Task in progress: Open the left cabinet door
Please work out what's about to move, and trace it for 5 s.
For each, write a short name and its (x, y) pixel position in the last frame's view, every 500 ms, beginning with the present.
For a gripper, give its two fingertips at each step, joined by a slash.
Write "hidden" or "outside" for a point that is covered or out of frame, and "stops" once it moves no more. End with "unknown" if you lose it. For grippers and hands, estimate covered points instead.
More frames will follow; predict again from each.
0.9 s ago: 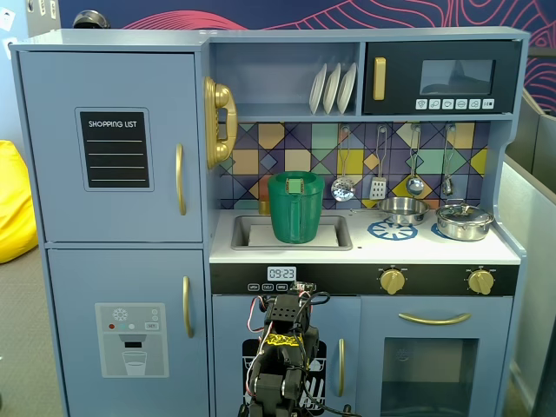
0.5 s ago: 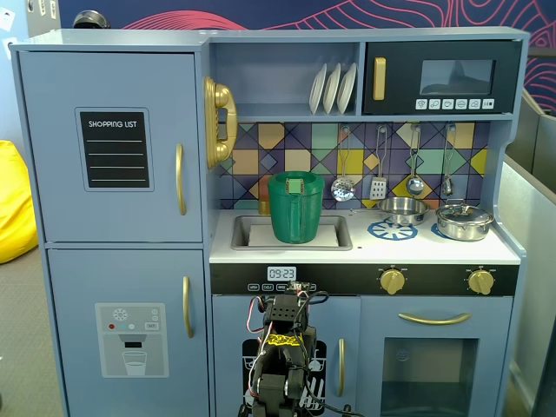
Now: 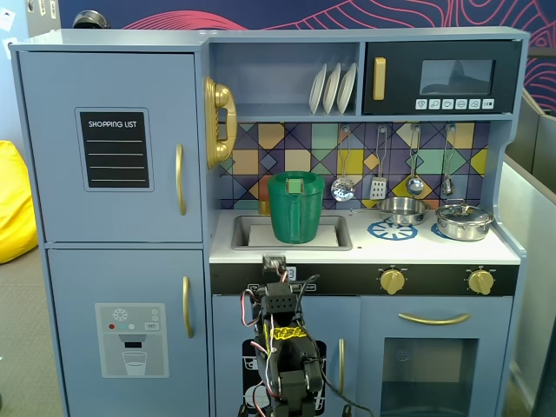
blue cabinet door with shopping list: (116, 148) (116, 148) (116, 148) (116, 148) (116, 148) (114, 149) (109, 154) (109, 153) (110, 153) (104, 155) (81, 164)
gripper: (282, 341)/(280, 341) (245, 254)/(240, 254) (216, 211)/(210, 213) (204, 194)/(191, 197) (193, 189)/(181, 193) (159, 193)/(147, 198) (147, 194)/(137, 203) (191, 182)/(181, 189) (228, 190)/(219, 194) (186, 187)/(178, 193) (156, 195)/(149, 202)

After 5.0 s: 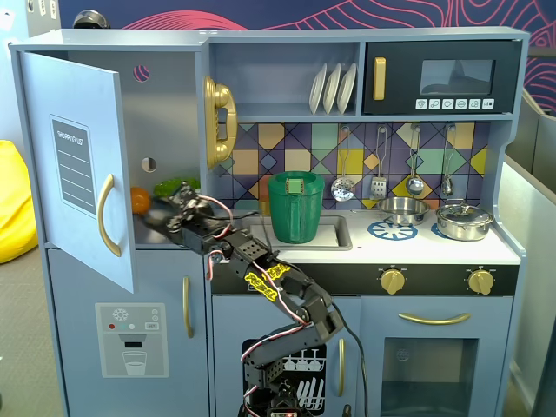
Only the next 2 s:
gripper: (156, 195)/(149, 202) (291, 278)/(285, 278) (303, 366)/(299, 365) (293, 373)/(292, 373) (290, 374)/(289, 374)

